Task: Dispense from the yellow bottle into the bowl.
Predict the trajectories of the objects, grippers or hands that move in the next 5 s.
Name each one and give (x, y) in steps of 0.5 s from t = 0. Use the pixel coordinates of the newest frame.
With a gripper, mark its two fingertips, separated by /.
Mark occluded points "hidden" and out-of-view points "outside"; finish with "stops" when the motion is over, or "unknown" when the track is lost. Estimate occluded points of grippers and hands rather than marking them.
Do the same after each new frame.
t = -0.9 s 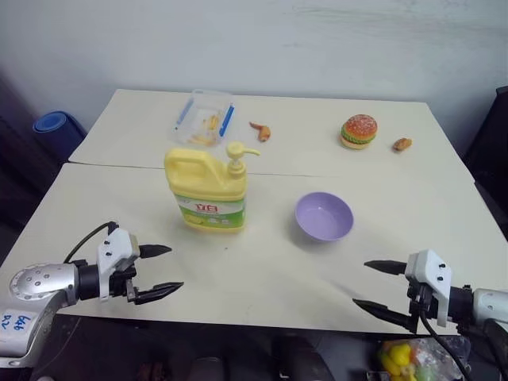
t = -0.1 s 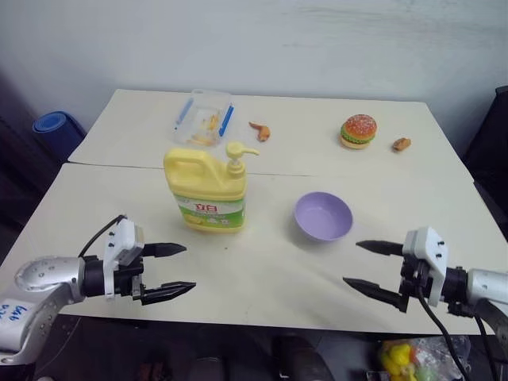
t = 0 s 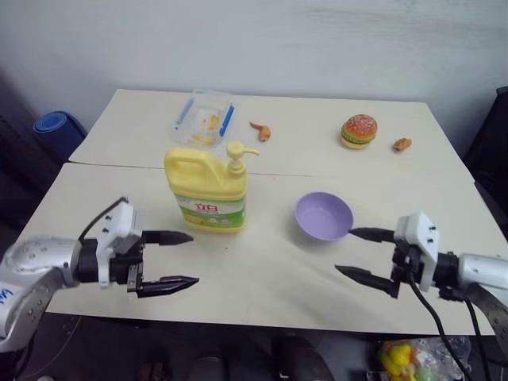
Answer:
purple bowl: (324, 217) (324, 217) (324, 217) (323, 213) (326, 210) (304, 166) (292, 153) (285, 150) (279, 147) (279, 147) (281, 152)
left gripper: (194, 239)/(200, 279) (209, 221)/(206, 268) (218, 213)/(211, 263) (221, 212)/(214, 262) (221, 189)/(217, 238) (213, 117)/(212, 147) (219, 110)/(219, 129) (230, 121)/(230, 132) (238, 135)/(238, 139) (246, 137)/(245, 141) (243, 140)/(242, 143)
right gripper: (348, 231)/(334, 266) (324, 225)/(311, 255) (311, 225)/(301, 244) (308, 226)/(301, 233) (312, 224)/(306, 230) (295, 186)/(288, 196) (285, 173)/(278, 184) (279, 169)/(272, 181) (274, 165)/(268, 178) (274, 165)/(268, 178) (276, 171)/(270, 184)

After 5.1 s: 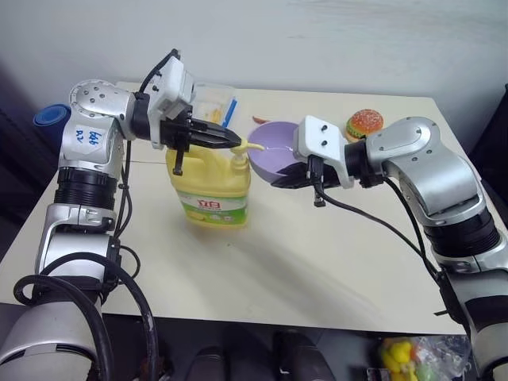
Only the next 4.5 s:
purple bowl: (281, 153) (281, 153) (281, 153) (281, 154) (280, 156) (279, 159) (279, 161) (293, 176) (340, 221) (343, 221)
left gripper: (241, 141)/(241, 144) (245, 137)/(245, 141) (243, 133)/(242, 137) (248, 133)/(247, 137) (248, 139)/(247, 143) (247, 146)/(246, 150) (243, 131)/(242, 136) (228, 125)/(224, 142) (194, 216)/(183, 264) (202, 207)/(201, 252)
right gripper: (276, 172)/(270, 185) (277, 172)/(271, 186) (277, 173)/(271, 186) (277, 174)/(271, 187) (276, 175)/(270, 188) (274, 177)/(268, 190) (276, 180)/(270, 192) (290, 194)/(283, 206) (327, 236)/(320, 246) (325, 231)/(317, 251)

